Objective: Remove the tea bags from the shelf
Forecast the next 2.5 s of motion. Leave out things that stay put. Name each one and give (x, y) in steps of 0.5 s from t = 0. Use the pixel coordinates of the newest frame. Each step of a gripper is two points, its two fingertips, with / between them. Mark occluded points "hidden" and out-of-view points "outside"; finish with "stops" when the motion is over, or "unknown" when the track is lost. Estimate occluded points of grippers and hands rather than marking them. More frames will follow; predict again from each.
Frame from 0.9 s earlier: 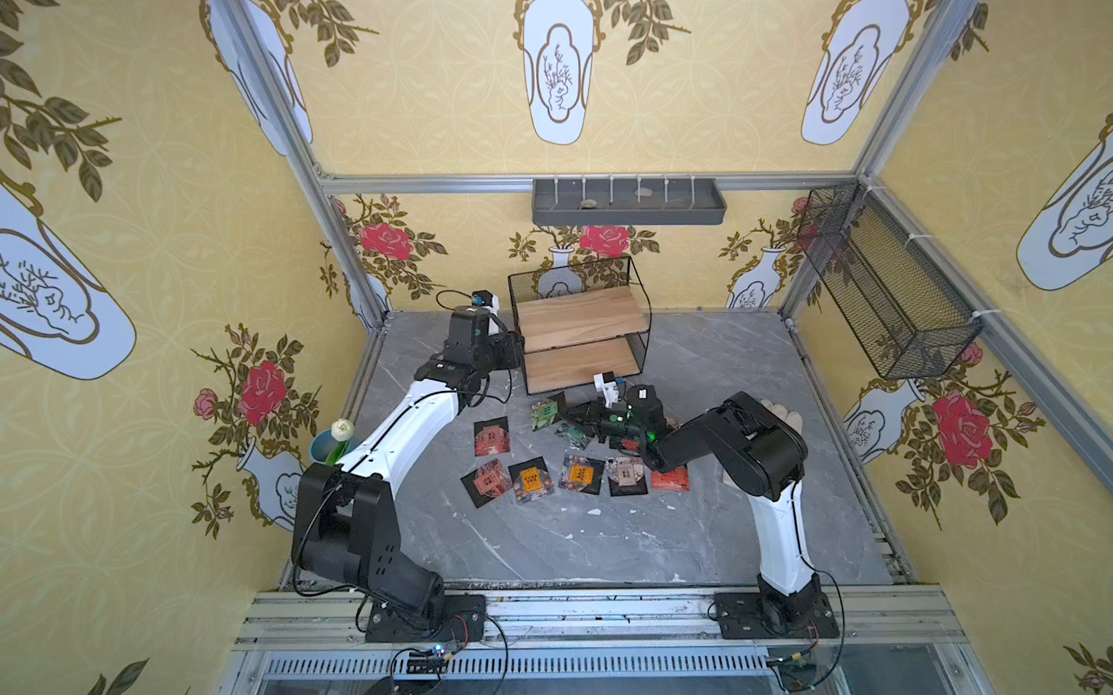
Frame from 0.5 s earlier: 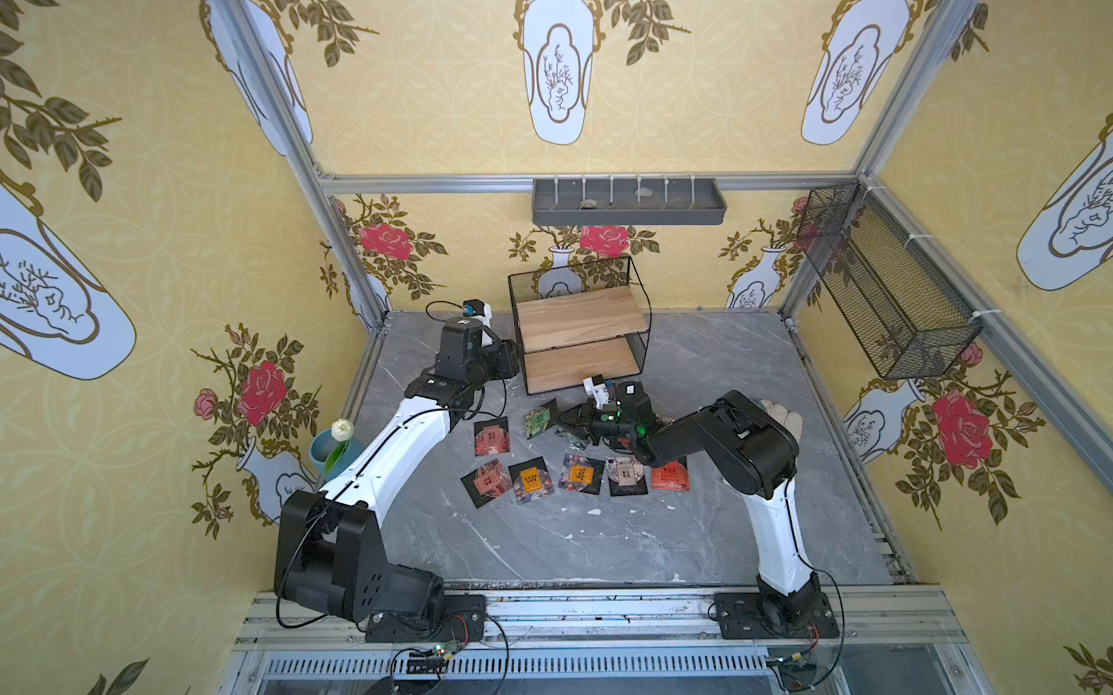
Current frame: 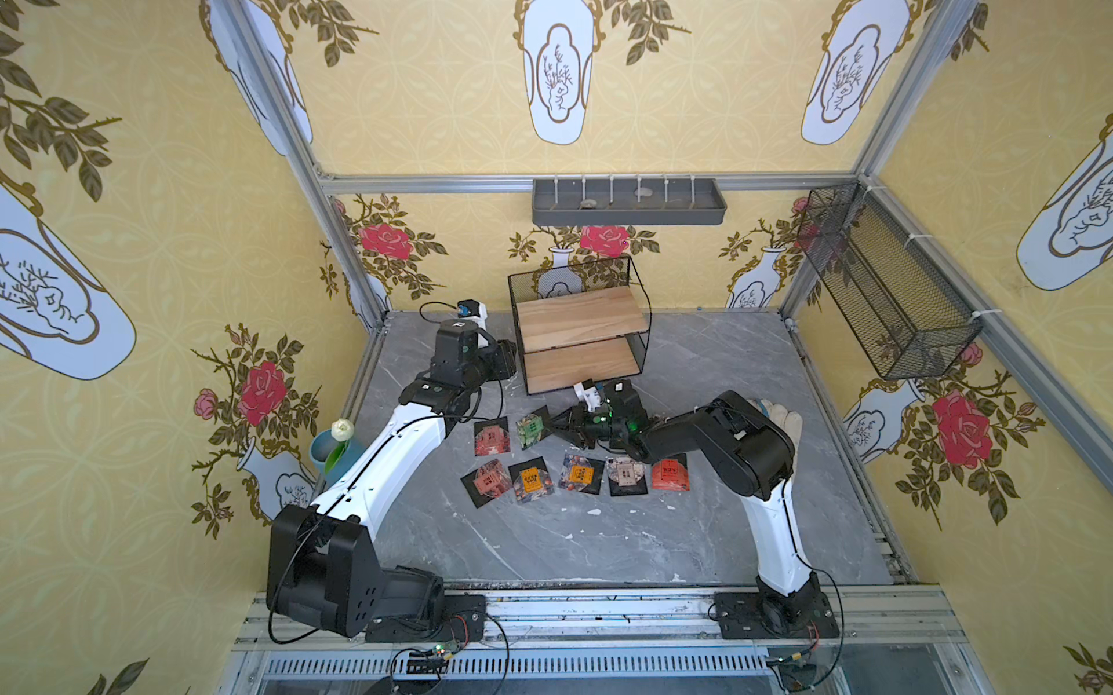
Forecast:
robot's left gripper: (489, 349)/(513, 345) (486, 349)/(510, 346) (473, 379)/(514, 373) (438, 413)/(483, 408) (396, 429)/(441, 421) (403, 423)/(447, 417)
robot's right gripper: (545, 423)/(548, 428) (546, 417)/(552, 424) (587, 388)/(611, 393) (717, 383)/(757, 399) (760, 432)/(803, 454) (747, 425)/(790, 438)

